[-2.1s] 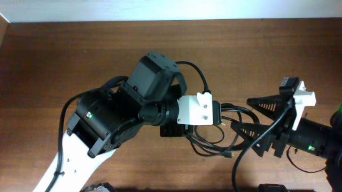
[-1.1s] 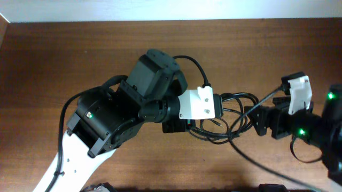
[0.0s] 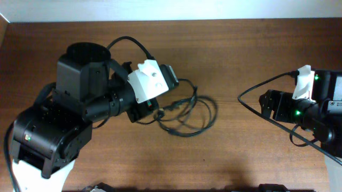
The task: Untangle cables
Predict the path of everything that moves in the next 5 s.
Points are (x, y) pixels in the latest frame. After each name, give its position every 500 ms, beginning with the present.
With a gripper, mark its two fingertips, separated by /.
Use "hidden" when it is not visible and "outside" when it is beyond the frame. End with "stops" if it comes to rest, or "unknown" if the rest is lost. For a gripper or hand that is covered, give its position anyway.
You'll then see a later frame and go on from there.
black cable with gold plug: (185, 111) (184, 115) (183, 119) (183, 124) (183, 124) (183, 124) (183, 124) (203, 110) (216, 110) (226, 107) (228, 90)
long black cable: (182, 115) (179, 119) (177, 124) (174, 128) (174, 128) (174, 128) (174, 128) (182, 128) (196, 132) (207, 134) (207, 127)
black cable with silver plug: (185, 114) (186, 117) (187, 121) (188, 124) (188, 124) (188, 124) (188, 124) (205, 116) (216, 120) (225, 120) (229, 104)
robot's left gripper: (167, 82)/(167, 82) (169, 84)/(169, 84) (162, 69)/(174, 91) (156, 79)/(174, 109) (164, 91)/(179, 116) (170, 100)/(184, 119) (179, 112)/(180, 114) (202, 98)/(202, 98) (217, 94)/(217, 94) (215, 86)/(215, 86) (224, 78)/(224, 78)
robot's right gripper: (261, 99)/(290, 104) (244, 106)/(269, 103) (242, 108)/(265, 104) (242, 109)/(265, 105) (242, 111)/(265, 107) (241, 111)/(266, 107) (244, 110)/(263, 107) (244, 111)/(263, 108) (242, 112)/(260, 108) (238, 111)/(255, 107) (238, 107)/(254, 103)

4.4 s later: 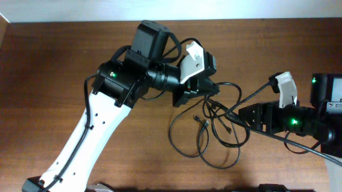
black cable with gold plug: (226, 111) (229, 91) (224, 90) (213, 77) (186, 70) (165, 75) (145, 76) (94, 91) (31, 111) (28, 121) (45, 111)
long black cable: (207, 135) (206, 128) (211, 125) (209, 122) (215, 124) (212, 127) stops
black cable with silver plug: (224, 124) (230, 105) (223, 101) (221, 96) (224, 102) (201, 117) (199, 115) stops
robot's left gripper: (218, 90)/(218, 90) (222, 76)/(222, 76) (219, 80)/(219, 80) (187, 67)/(187, 67) (153, 54)/(153, 54) (150, 53)/(150, 53) (139, 54)/(139, 54) (74, 66)/(74, 66) outside outside (23, 101)/(23, 101)
robot's right gripper: (240, 112)/(257, 108) (236, 110)/(252, 105) (241, 97)/(259, 95) (243, 90)/(262, 91) (274, 87)/(293, 94) (267, 86)/(285, 91) (267, 87)/(284, 91) (265, 90)/(283, 95) (266, 93)/(284, 98) stops

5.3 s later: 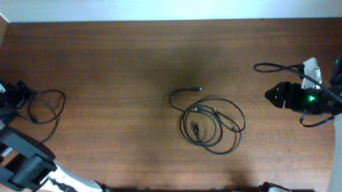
long black cable: (212, 126) (212, 126) (212, 126) (212, 126) (212, 126) (212, 126) (212, 126) (206, 121) (191, 110) (177, 98) (172, 91)
black cable with silver plug: (199, 115) (199, 115) (199, 115) (199, 115) (199, 115) (199, 115) (199, 115) (196, 115) (191, 116) (185, 116) (182, 116)
robot's left gripper: (21, 112)/(38, 93) (13, 125)/(35, 104) (10, 122)/(35, 103) (83, 83)/(109, 83) (158, 93)/(180, 101) (190, 109)/(215, 116) (189, 115)/(215, 115) (200, 119)/(200, 119) (192, 107)/(192, 107) (152, 29)/(152, 29) (132, 4)/(132, 4)

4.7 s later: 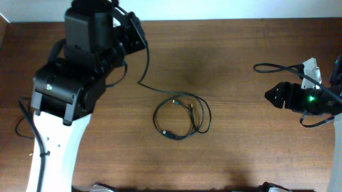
long black cable: (171, 94) (172, 90) (173, 85) (173, 85) (171, 85) (167, 84) (164, 84) (162, 86) (163, 88) (174, 91) (197, 75)
black cable with silver plug: (182, 116) (182, 116) (182, 116) (182, 116) (182, 116) (180, 116) (178, 116) (173, 118) (169, 121) (177, 121) (183, 118)
robot's left gripper: (137, 23)/(137, 23) outside outside outside outside outside outside outside outside (130, 22)/(130, 22) (162, 57)/(162, 57)
robot's right gripper: (266, 95)/(284, 100) (253, 98)/(270, 98) (217, 109)/(231, 104) (211, 116)/(225, 116) (218, 119)/(236, 118) (236, 116)/(256, 119) (205, 106)/(215, 103) (181, 101)/(186, 88) (177, 105)/(177, 105) (202, 98)/(202, 98) (215, 74)/(215, 74)

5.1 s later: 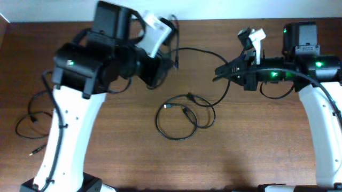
long black cable: (202, 71) (207, 73) (207, 81) (198, 94) (192, 106) (186, 118) (181, 118) (175, 114) (174, 116) (180, 119) (189, 123)
robot's left gripper: (173, 65)/(173, 65) (196, 85)/(196, 85) (211, 86)/(212, 89) (214, 84)/(216, 89) (215, 82)/(217, 88) (211, 86)/(212, 91) (186, 82)/(186, 82) (144, 66)/(148, 69) (143, 66)/(149, 70) (137, 68)/(153, 79) (155, 91)/(169, 107)
robot's right gripper: (217, 71)/(217, 71) (215, 68)/(215, 68) (216, 68)/(216, 68) (216, 65)/(216, 65) (216, 62)/(216, 62) (211, 82)/(211, 82) (195, 93)/(195, 93) (174, 104)/(174, 104) (166, 102)/(166, 102) (177, 114)/(198, 119) (210, 99)/(230, 110)

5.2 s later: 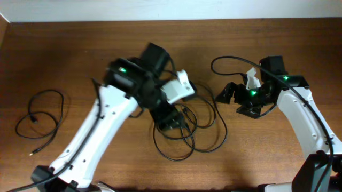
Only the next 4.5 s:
long black cable: (189, 123) (189, 123) (189, 123) (189, 123) (189, 123) (189, 123) (189, 125) (189, 129) (192, 132) (205, 116)
black cable with silver plug: (184, 117) (184, 117) (184, 117) (184, 117) (184, 117) (185, 118) (186, 119) (186, 120) (190, 121) (201, 112)
robot's left gripper: (171, 106)/(181, 125) (176, 119)/(194, 140) (178, 132)/(202, 141) (181, 146)/(207, 143) (176, 150)/(200, 142) (185, 147)/(197, 143) (181, 155)/(193, 153) (183, 156)/(189, 155) (189, 155)/(189, 155) (198, 109)/(198, 109)
robot's right gripper: (217, 99)/(235, 110) (217, 100)/(236, 109) (217, 100)/(236, 109) (237, 94)/(254, 107) (239, 94)/(257, 106) (239, 94)/(257, 107) (239, 94)/(257, 105) (239, 94)/(257, 105) (239, 94)/(257, 105) (251, 93)/(267, 106)

